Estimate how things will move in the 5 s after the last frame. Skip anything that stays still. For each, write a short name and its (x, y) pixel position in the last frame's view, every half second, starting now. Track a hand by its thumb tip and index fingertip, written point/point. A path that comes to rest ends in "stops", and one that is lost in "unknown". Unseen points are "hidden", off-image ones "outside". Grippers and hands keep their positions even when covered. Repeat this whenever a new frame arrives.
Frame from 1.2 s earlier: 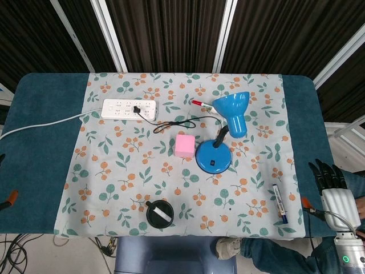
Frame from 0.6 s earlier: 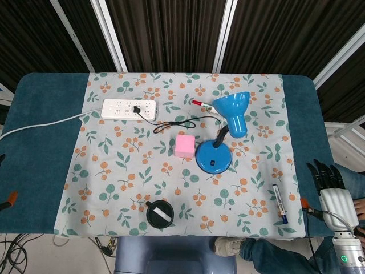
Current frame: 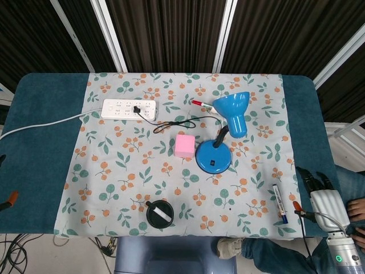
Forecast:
right robot hand: (295, 202)/(297, 167) (263, 195)/(253, 168) (238, 190)/(226, 165) (230, 189)/(217, 162) (227, 186)/(214, 162) (225, 185)/(212, 162) (224, 186)/(212, 163) (225, 184)/(212, 162) (235, 180)/(224, 156) (268, 182)/(264, 150) (297, 191)/(300, 156)

